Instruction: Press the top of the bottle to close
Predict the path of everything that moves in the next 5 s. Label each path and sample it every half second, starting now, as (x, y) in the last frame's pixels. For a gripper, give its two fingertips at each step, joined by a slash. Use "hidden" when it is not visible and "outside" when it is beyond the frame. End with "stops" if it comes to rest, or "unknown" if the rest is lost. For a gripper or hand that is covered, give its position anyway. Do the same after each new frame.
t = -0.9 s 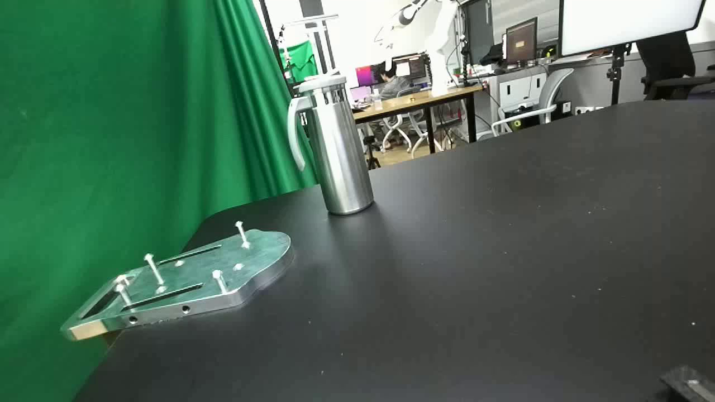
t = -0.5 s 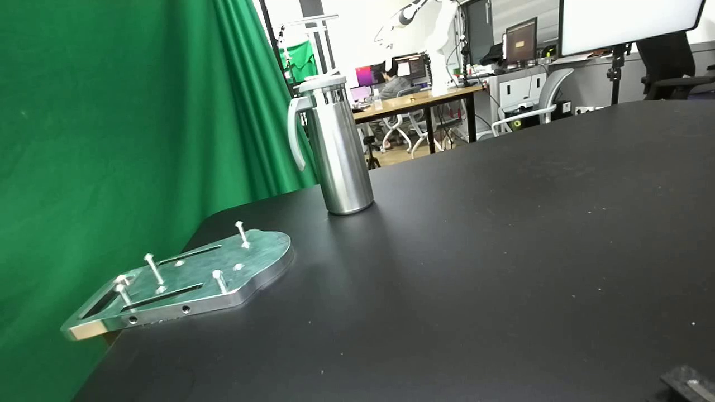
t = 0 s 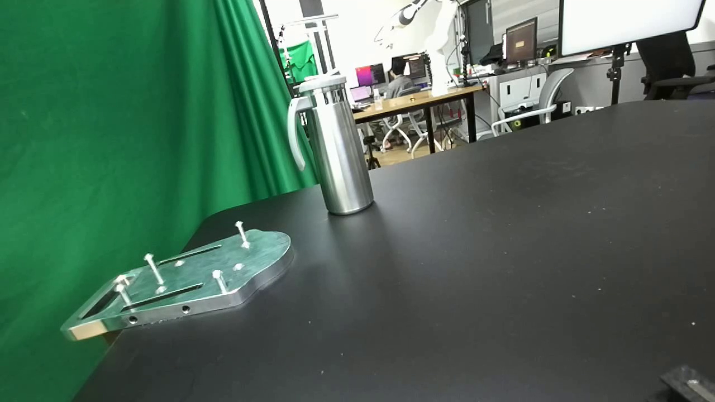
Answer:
gripper: outside outside outside outside (406, 11)/(406, 11) (406, 11)/(406, 11) (383, 18)/(383, 18) (355, 26)/(355, 26) (335, 47)/(335, 47) (329, 59)/(329, 59) (333, 73)/(333, 73)

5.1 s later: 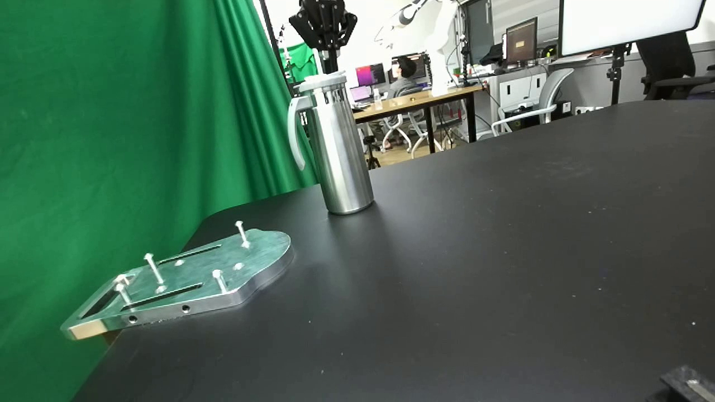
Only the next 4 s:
gripper: (334, 75)/(333, 75) (334, 75)/(334, 75) (331, 71)/(331, 71) (332, 59)/(331, 59) (347, 64)/(347, 64) (349, 71)/(349, 71) (350, 73)/(349, 73) (348, 56)/(347, 57) (382, 20)/(360, 23)

